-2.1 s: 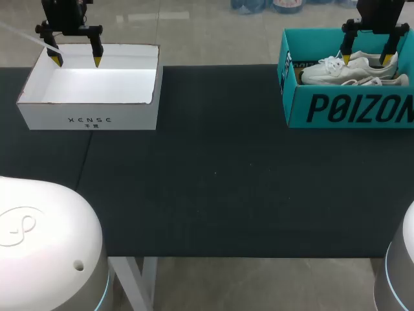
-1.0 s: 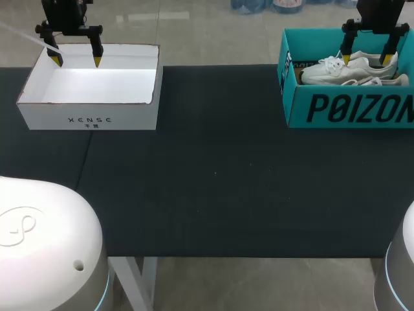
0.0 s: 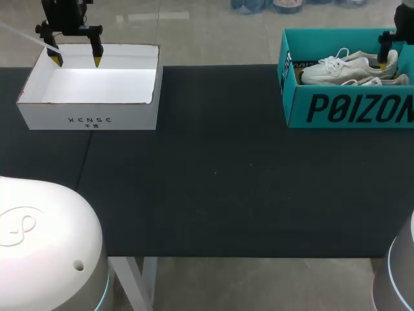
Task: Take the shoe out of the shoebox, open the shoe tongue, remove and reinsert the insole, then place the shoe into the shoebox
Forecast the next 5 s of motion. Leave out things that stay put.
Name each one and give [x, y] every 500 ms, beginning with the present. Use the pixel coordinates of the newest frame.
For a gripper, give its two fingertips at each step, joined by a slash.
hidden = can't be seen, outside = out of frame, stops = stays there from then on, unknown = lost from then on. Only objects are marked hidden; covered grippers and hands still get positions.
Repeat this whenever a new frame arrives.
white sneaker: [356, 93] [356, 93] [356, 93] [356, 93] [354, 93] [352, 89] [355, 79] [359, 70] [364, 53] [364, 48] [352, 59]
robot's right gripper: [383, 71]/outside [384, 78]/outside [385, 84]/outside [383, 88]/[413, 88] [391, 89]/[406, 89] [399, 89]/[402, 89] [402, 81]/[405, 81] [410, 60]/[413, 60] outside outside outside

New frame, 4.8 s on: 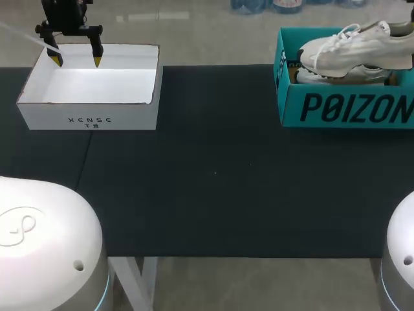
white sneaker: [357, 51] [343, 71] [326, 104] [307, 129] [289, 147] [272, 156] [265, 162] [259, 167] [253, 172] stops
robot's right gripper: outside [404, 55]/[408, 55] [387, 88]/[391, 88] [371, 114]/[375, 114] [347, 136]/[351, 136] [327, 142]/[331, 142] [318, 145]/[321, 145] [308, 151]/[311, 151] [303, 159]/[306, 159] [302, 162]/[305, 163] [293, 156]/[319, 159]

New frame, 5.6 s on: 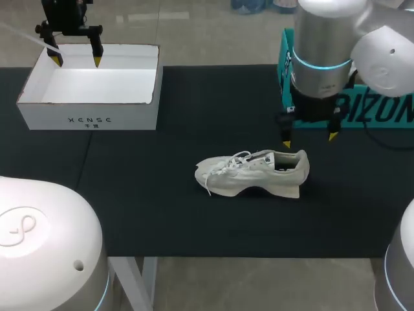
robot's right gripper: [289, 144]/[325, 139] [296, 152]/[324, 134] [300, 153]/[326, 136] [300, 155]/[323, 136] [320, 168]/[328, 141] [335, 175]/[326, 144] [338, 174]/[328, 143] [344, 176]/[331, 145] [369, 187]/[350, 154] [383, 187]/[364, 155] [380, 183]/[365, 152]

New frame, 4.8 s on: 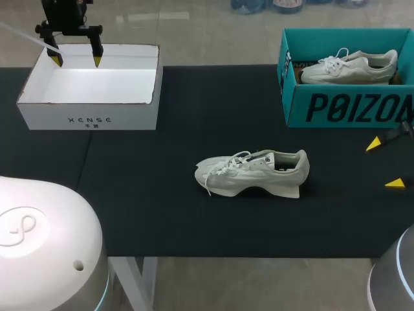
robot's right gripper: [384, 185]/[368, 154] [368, 180]/[356, 149] [360, 183]/[350, 153] [347, 187]/[338, 159] [339, 185]/[331, 158] [328, 186]/[320, 160] [315, 188]/[308, 162] [306, 192]/[298, 166] [299, 193]/[292, 168] [297, 194]/[290, 169] [295, 196]/[289, 171]

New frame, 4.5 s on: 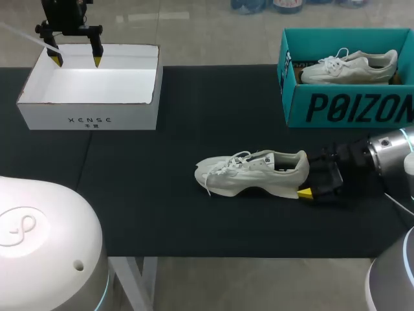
robot's left gripper: [64, 65]/[97, 65] [64, 65]/[97, 65] [64, 65]/[97, 65] [64, 65]/[97, 65] [64, 65]/[97, 65] [64, 65]/[97, 65] [110, 78]/[144, 76] [148, 104]/[182, 100] [159, 116]/[194, 113] [167, 119]/[201, 117] [209, 132]/[243, 134]

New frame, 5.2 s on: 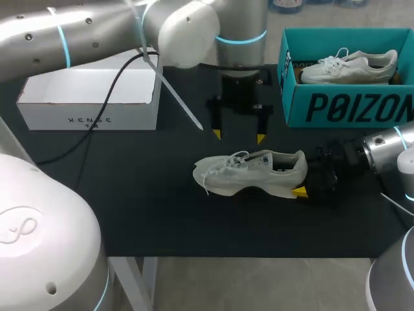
robot's left gripper: [224, 138]/[258, 141] [248, 153]/[281, 159] [244, 159]/[276, 164] [246, 162]/[272, 167] [256, 160]/[257, 160] [241, 153]/[247, 154] [239, 156]/[254, 158] [250, 161]/[251, 161] [237, 156]/[238, 156] [216, 158]/[232, 159] [215, 138]/[249, 143]

